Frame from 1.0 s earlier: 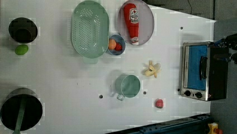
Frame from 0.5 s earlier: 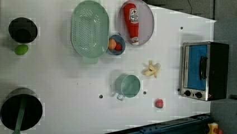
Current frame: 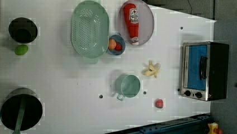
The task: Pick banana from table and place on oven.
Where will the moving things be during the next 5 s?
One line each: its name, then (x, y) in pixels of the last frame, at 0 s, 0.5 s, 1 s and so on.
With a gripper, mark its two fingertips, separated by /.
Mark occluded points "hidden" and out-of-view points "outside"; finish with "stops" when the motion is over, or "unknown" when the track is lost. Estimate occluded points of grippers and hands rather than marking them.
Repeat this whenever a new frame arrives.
peeled toy banana: (152, 70) (152, 70) (152, 70) (152, 72) (152, 74) (153, 70) (167, 67) (199, 71) (216, 73) (233, 74) (235, 77)
black robot gripper: outside (175, 73)/(191, 87) (165, 65)/(173, 78) (157, 68)/(164, 78) (149, 71)/(155, 78) (155, 68)/(157, 73) (170, 65)/(172, 71) (200, 68)/(202, 76) outside outside outside

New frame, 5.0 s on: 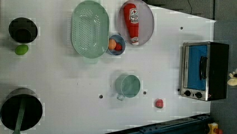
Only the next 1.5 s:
peeled toy banana: (235, 78) (227, 76) (222, 75) (218, 75)
black robot gripper: outside (230, 70)/(235, 78) (230, 65)/(236, 78) (230, 61)/(236, 78)

